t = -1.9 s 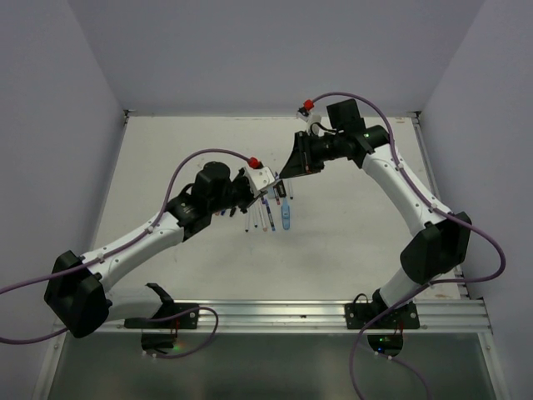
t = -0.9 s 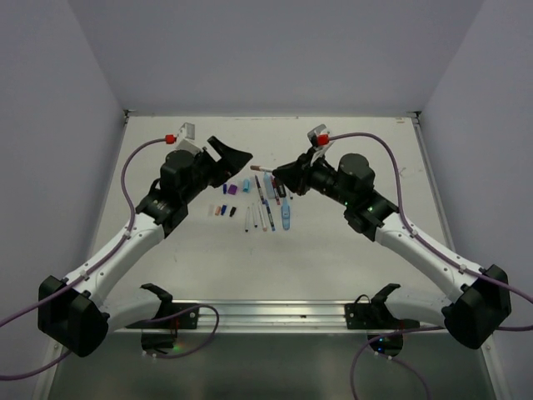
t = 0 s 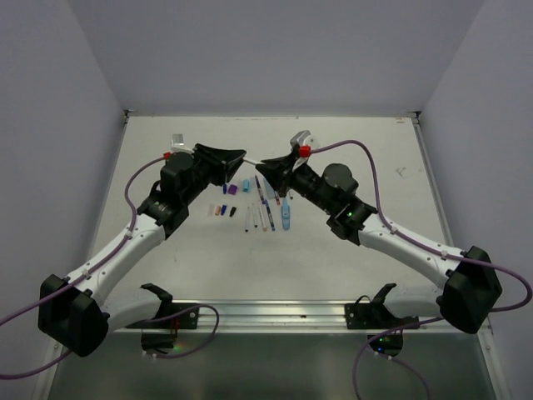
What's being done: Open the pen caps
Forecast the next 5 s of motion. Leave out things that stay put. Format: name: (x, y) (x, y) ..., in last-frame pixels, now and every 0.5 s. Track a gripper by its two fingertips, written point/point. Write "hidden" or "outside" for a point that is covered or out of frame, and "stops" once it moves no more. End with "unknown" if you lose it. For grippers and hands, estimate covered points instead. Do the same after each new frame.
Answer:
white marker pen: (257, 163) (254, 166) (251, 168) (245, 172) (245, 171) (245, 171) (249, 177) (253, 181) (254, 179) (262, 217) (261, 212)
brown pen cap: hidden hidden hidden hidden hidden hidden hidden hidden hidden (254, 222) (251, 195)
robot's left gripper: (243, 157)/(244, 152) (238, 152)/(238, 149) (237, 153)/(238, 151) (239, 152)/(242, 152) (241, 150)/(243, 150) (241, 151)/(243, 152) (244, 160)/(246, 161) (248, 161)/(250, 162) (251, 157)/(253, 158) (180, 69)/(180, 69) (219, 121)/(234, 129)
robot's right gripper: (257, 165)/(259, 162) (252, 181)/(259, 172) (256, 194)/(273, 177) (245, 188)/(261, 173) (241, 180)/(252, 170) (240, 183)/(242, 182) (244, 194)/(245, 192) (247, 198)/(248, 196) (249, 196)/(250, 194) (267, 263)/(269, 261) (254, 211)/(255, 210)

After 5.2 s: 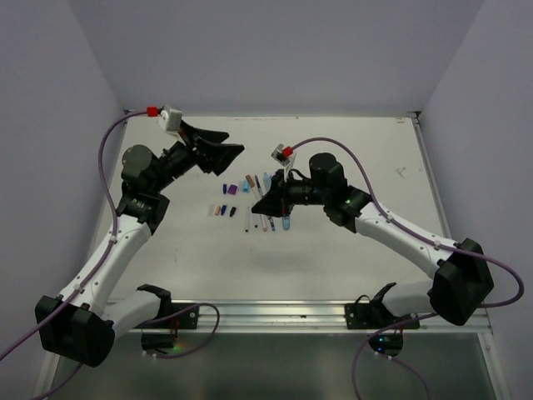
white marker pen: (259, 198) (252, 178) (246, 179) (244, 180) (244, 181) (244, 183) (247, 188) (252, 213) (267, 229) (292, 201) (302, 188)
brown pen cap: (250, 181) (243, 158) hidden hidden hidden hidden hidden hidden hidden hidden hidden
robot's left gripper: (228, 134)/(242, 145) (244, 156)/(251, 164) (245, 155)/(249, 161) (245, 155)/(247, 158) (246, 156)/(248, 159) (246, 157)/(247, 158) (248, 159)/(249, 161) (245, 143)/(246, 144) (212, 87)/(214, 88) (215, 149)/(218, 149) (214, 184)/(216, 184)
robot's right gripper: (253, 208)/(254, 207) (245, 190)/(246, 188) (239, 191)/(239, 189) (236, 190)/(237, 189) (236, 191)/(236, 190) (236, 193)/(236, 191) (239, 199)/(239, 197) (244, 214)/(244, 212) (261, 246)/(261, 245) (290, 186)/(292, 186) (297, 191)/(299, 191)

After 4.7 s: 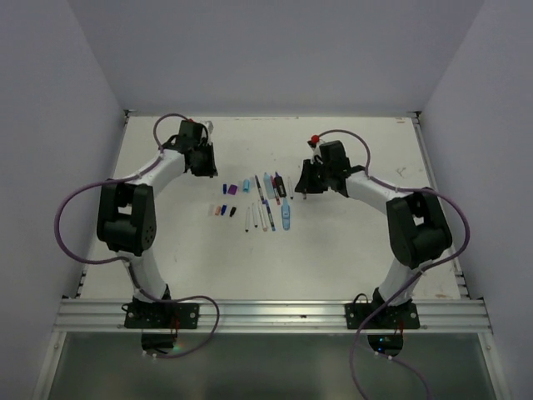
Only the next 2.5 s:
robot's left gripper: (214, 174)/(216, 174) (214, 187)/(217, 187) (214, 187)/(221, 186) (207, 180)/(221, 178) (138, 126)/(174, 119) (82, 160)/(122, 146)
robot's right gripper: (296, 189)/(299, 189) (297, 193)/(299, 193) (293, 191)/(300, 191) (295, 174)/(314, 173) (363, 130)/(401, 131) (405, 163)/(447, 167)

